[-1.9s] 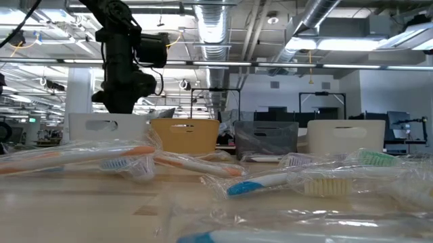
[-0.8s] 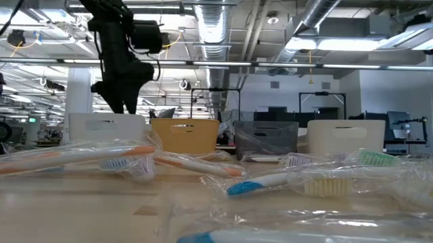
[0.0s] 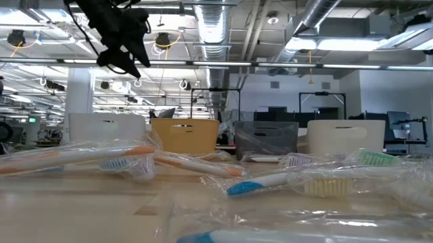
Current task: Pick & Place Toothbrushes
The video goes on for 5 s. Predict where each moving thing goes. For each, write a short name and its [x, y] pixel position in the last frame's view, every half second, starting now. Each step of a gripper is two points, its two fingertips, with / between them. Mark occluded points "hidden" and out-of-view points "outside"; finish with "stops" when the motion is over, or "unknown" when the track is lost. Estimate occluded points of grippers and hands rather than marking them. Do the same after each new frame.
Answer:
wrapped blue toothbrush with green bristles: [313, 175] [313, 175] [313, 175] [313, 175] [313, 175] [313, 175] [312, 175] [310, 175] [307, 174] [305, 173] [303, 173]
wrapped orange toothbrush with yellow bristles: [396, 184] [396, 184] [396, 184] [396, 184] [396, 184] [396, 184] [395, 184] [391, 181] [392, 178] [395, 175] [386, 148]
wrapped white and yellow toothbrush: [413, 188] [413, 188] [413, 188] [413, 188] [413, 188] [413, 188] [412, 188] [408, 183] [411, 186] [401, 181] [393, 177]
robot's left gripper: [140, 76]/[148, 66] [153, 64]/[159, 52] [153, 63]/[160, 51] [154, 62]/[160, 50] [155, 48]/[158, 31] [152, 31]/[150, 8] [149, 41]/[144, 20] [155, 29]/[151, 5] [156, 23]/outside [154, 20]/outside [154, 20]/outside
robot's right gripper: outside outside outside outside outside/[363, 0] outside/[417, 59] outside outside outside [428, 214]/[422, 212] outside

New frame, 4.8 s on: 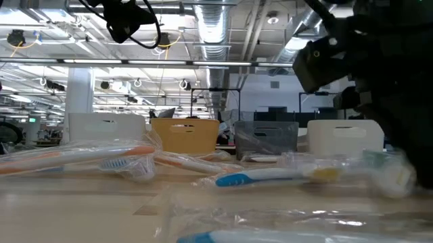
wrapped orange toothbrush with yellow bristles: [396, 174] [371, 108] [346, 42] [332, 20] [332, 64] [333, 98] [336, 113] [339, 127] hidden hidden hidden
wrapped white and yellow toothbrush: [394, 178] [391, 177] [388, 176] stops
robot's right gripper: [431, 183]/[428, 183] [427, 50]/[426, 50] [322, 5]/[322, 5] [313, 18]/[313, 18] [338, 72]/[339, 72] [324, 105]/[325, 105] [334, 127]/[335, 127] [340, 137]/[340, 137] [340, 142]/[341, 141] [338, 157]/[340, 157] [333, 149]/[339, 148]

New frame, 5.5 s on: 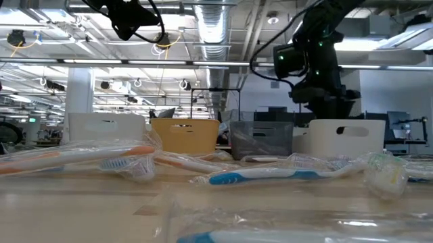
robot's left gripper: [157, 21]/outside [157, 21]/outside [158, 20]/outside [163, 18]/outside [163, 17]/outside [166, 16]/outside [173, 39]/[165, 20] [167, 37]/[156, 16] [164, 32]/[149, 11] stops
robot's right gripper: [329, 135]/[339, 134] [329, 97]/[338, 98] [346, 46]/[347, 53] [373, 13]/[369, 28] [345, 5]/[340, 17] [310, 13]/[307, 19] [312, 39]/[306, 38] [344, 34]/[320, 46] [314, 42]/[295, 54] [304, 63]/[281, 71] [280, 56]/[265, 65]

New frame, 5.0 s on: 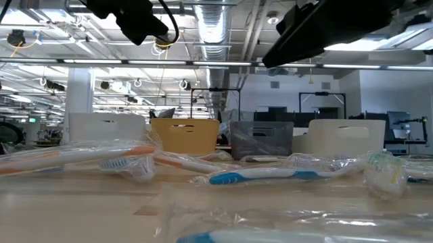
wrapped blue toothbrush with green bristles: [298, 173] [298, 173] [298, 173] [298, 173] [298, 173] [298, 173] [298, 173] [298, 173] [296, 173] [299, 137] [312, 51]
robot's left gripper: [165, 31]/[150, 11] [165, 31]/[150, 11] [165, 32]/[151, 11] [164, 31]/[149, 9] [164, 31]/[149, 9] [166, 31]/[152, 10] [167, 30]/[154, 9] [168, 28]/[154, 7] [168, 28]/[154, 7] [172, 23]/[160, 1] [172, 14]/outside
robot's right gripper: [280, 56]/[265, 65] [289, 52]/[272, 60] [293, 41]/[273, 44] [289, 43]/[272, 46] [260, 58]/[247, 60] [284, 73]/[267, 76] [292, 125]/[267, 121] [289, 145]/[265, 141] [293, 188]/[271, 182] [276, 181]/[274, 180] [284, 96]/[283, 96]

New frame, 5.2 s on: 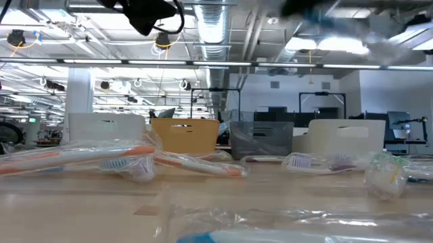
robot's left gripper: [173, 12]/outside outside outside outside outside outside outside outside outside outside outside
robot's right gripper: [282, 17]/[281, 17] outside outside outside outside outside outside outside outside outside outside

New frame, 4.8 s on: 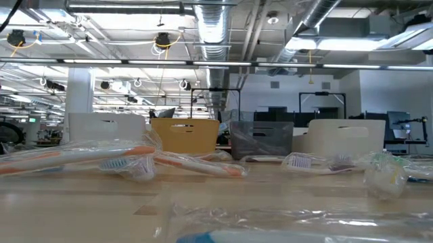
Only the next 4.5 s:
wrapped blue toothbrush with green bristles: hidden [272, 3] [258, 5] [238, 22] [220, 48] [201, 73] [195, 98] [191, 120] [190, 121] [188, 130]
robot's left gripper: outside outside outside outside [182, 4]/[182, 3] [208, 49]/[208, 48] [206, 89]/[207, 88] [204, 111]/[205, 111] [202, 113]/[204, 112] [201, 114]/[204, 111]

